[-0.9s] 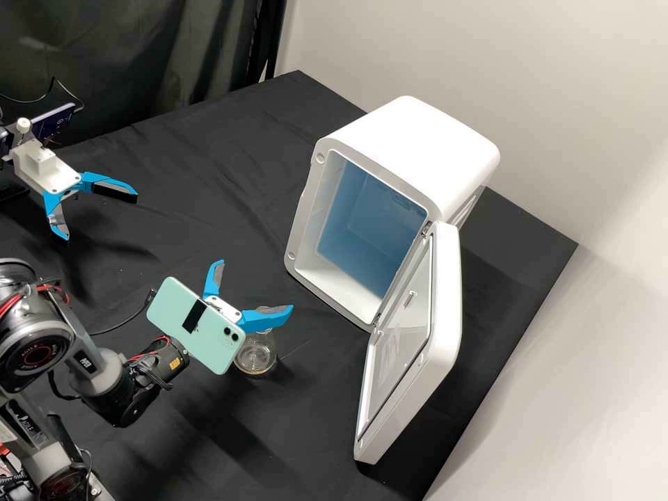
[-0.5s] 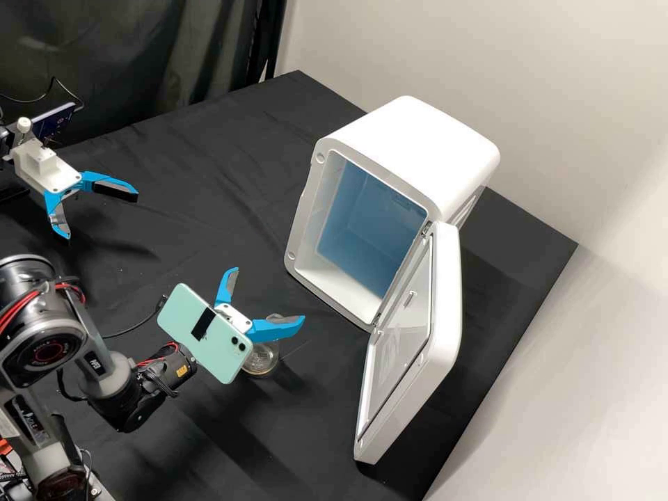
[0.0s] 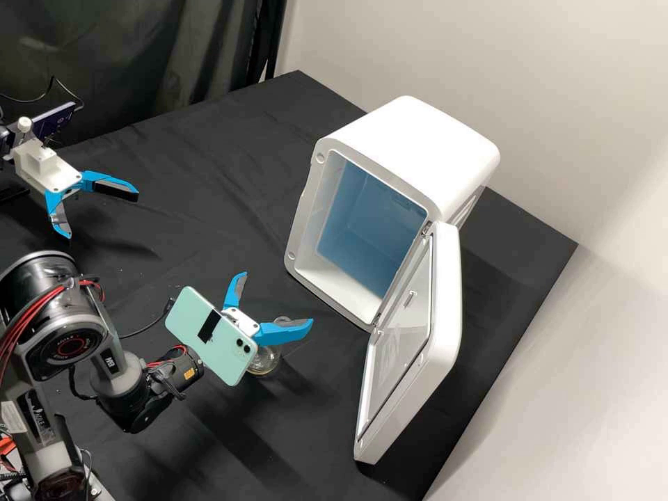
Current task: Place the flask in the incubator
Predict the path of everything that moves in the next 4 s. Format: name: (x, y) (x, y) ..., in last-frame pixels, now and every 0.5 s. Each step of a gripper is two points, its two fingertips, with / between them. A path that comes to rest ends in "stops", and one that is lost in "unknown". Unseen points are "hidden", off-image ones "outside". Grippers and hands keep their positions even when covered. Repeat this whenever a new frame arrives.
right gripper: (246, 272)/(313, 320) (243, 270)/(311, 318) (235, 262)/(306, 307) (227, 253)/(301, 295) (222, 258)/(297, 298) (219, 271)/(294, 311) (215, 284)/(291, 323) (211, 298)/(285, 341) (221, 303)/(291, 351)

